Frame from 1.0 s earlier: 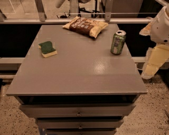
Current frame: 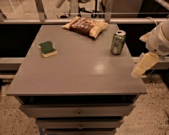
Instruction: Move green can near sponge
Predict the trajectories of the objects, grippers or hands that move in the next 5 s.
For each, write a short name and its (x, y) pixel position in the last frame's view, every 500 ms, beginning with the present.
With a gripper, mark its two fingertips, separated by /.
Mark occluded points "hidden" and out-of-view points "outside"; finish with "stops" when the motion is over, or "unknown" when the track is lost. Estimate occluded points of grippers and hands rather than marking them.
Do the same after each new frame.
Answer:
green can: (118, 43) (118, 43) (118, 43) (118, 43) (118, 43) (117, 43) (115, 42) (114, 40) (114, 39) (99, 38) (85, 39)
robot gripper: (134, 75)/(140, 39) (128, 68)/(141, 37) (122, 59)/(139, 34) (119, 54)/(137, 33) (115, 51)/(133, 34) (107, 50)/(118, 35) (103, 48)/(110, 38) (103, 46)/(109, 37) (103, 44)/(107, 36) (89, 43)/(93, 35) (75, 44)/(79, 36)

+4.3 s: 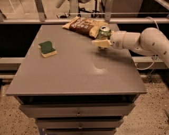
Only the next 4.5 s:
green can: (104, 37) (90, 39) (76, 40) (67, 41) (67, 41) (65, 42) (62, 42) stops
robot gripper: (93, 42)/(97, 35) (80, 43)/(84, 36) (66, 44)/(70, 37) (57, 45)/(61, 37) (57, 45)/(61, 38) (54, 46)/(59, 38) (53, 50)/(57, 37) (55, 52)/(59, 34) (67, 50)/(72, 28) (84, 46)/(90, 20)

